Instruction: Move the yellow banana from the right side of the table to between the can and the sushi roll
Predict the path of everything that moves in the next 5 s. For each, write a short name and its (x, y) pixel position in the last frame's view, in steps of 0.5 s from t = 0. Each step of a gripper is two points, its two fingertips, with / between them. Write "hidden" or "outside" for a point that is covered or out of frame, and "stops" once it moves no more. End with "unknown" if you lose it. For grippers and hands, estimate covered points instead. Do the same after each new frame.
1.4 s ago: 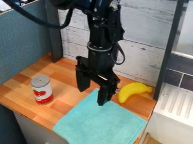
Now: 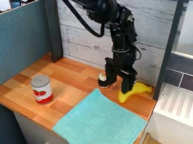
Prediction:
yellow banana: (133, 90) (132, 90) (132, 90) (131, 86) (126, 75) (98, 63) (83, 67) (77, 74) (76, 82) (74, 88) (74, 88)
black robot gripper: (110, 84)/(124, 93) (114, 87)/(127, 95) (117, 89)/(130, 96) (119, 88)/(130, 94) (114, 77)/(127, 83) (87, 66)/(100, 72) (73, 71)/(86, 74) (66, 78)/(81, 80) (65, 87)/(81, 88) (63, 94)/(82, 95) (64, 81)/(85, 85)

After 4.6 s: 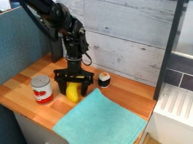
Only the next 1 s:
black robot gripper: (63, 94)/(83, 96) (64, 78)/(86, 82) (67, 75)/(90, 83)

